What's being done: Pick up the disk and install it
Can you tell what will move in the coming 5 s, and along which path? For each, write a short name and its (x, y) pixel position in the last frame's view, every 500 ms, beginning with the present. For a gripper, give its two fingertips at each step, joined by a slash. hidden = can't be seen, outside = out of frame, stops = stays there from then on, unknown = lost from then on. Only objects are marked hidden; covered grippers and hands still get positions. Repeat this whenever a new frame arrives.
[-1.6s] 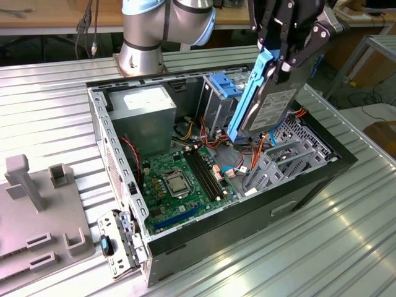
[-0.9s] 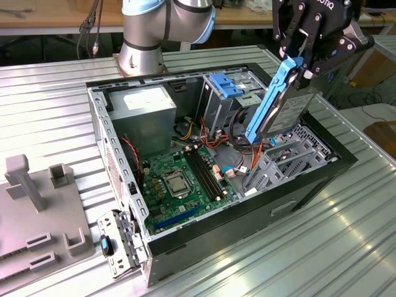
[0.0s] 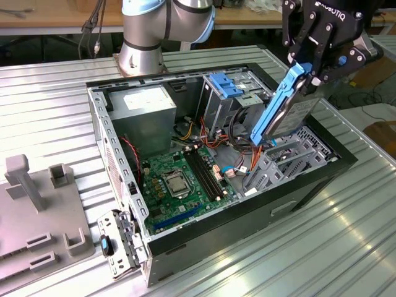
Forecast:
hard disk in blue caddy: (300, 100) (306, 103) (310, 106) (314, 109) (317, 111) (319, 114) (318, 116) (318, 117) (317, 119) stops
gripper: (297, 77)/(309, 89) (304, 79)/(316, 90) (309, 83)/(321, 94) (312, 87)/(324, 99) (315, 89)/(327, 100) (316, 92)/(328, 103) (315, 95)/(327, 106) (315, 96)/(326, 107) (314, 97)/(326, 108) stops

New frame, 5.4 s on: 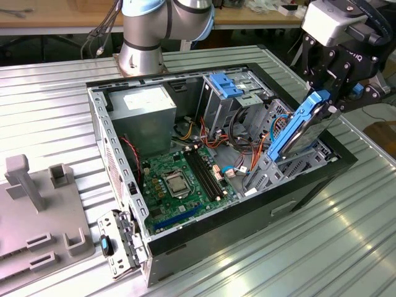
hard disk in blue caddy: (315, 122) (314, 123) (312, 126) (309, 131) (308, 133) (306, 135) (306, 136) (304, 138) (303, 139) stops
gripper: (313, 101)/(324, 112) (312, 102)/(324, 113) (312, 103)/(323, 114) (307, 110)/(318, 121) (305, 112)/(316, 124) (304, 114)/(315, 125) (303, 115)/(314, 127) (302, 117)/(312, 128) (301, 119)/(311, 130) (300, 120)/(310, 131) (299, 122)/(309, 133)

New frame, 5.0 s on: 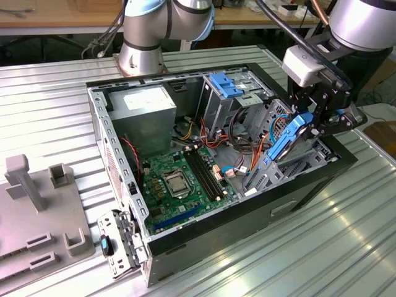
hard disk in blue caddy: (301, 141) (300, 143) (299, 145) (297, 147) (296, 148) (295, 149) (293, 151) (291, 153) (290, 155) (288, 157) (287, 158)
gripper: (299, 122)/(309, 133) (298, 123)/(308, 134) (296, 125)/(306, 136) (295, 127)/(305, 138) (294, 129)/(304, 140) (293, 130)/(302, 142) (291, 133)/(301, 144) (290, 135)/(299, 146) (288, 137)/(297, 148) (287, 139)/(296, 150) (286, 140)/(295, 151)

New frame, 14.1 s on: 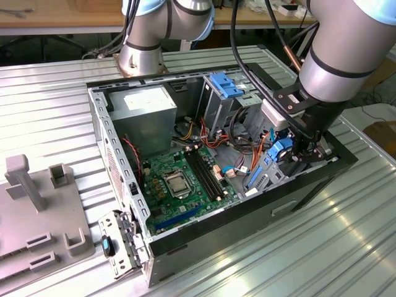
gripper: (282, 144)/(293, 158) (282, 144)/(293, 158) (282, 143)/(293, 157) (282, 142)/(294, 156) (282, 140)/(293, 155) (280, 140)/(291, 154) (284, 143)/(288, 149) (295, 141)/(297, 144) (302, 140)/(302, 140) (299, 140)/(299, 141) (296, 144)/(297, 144)

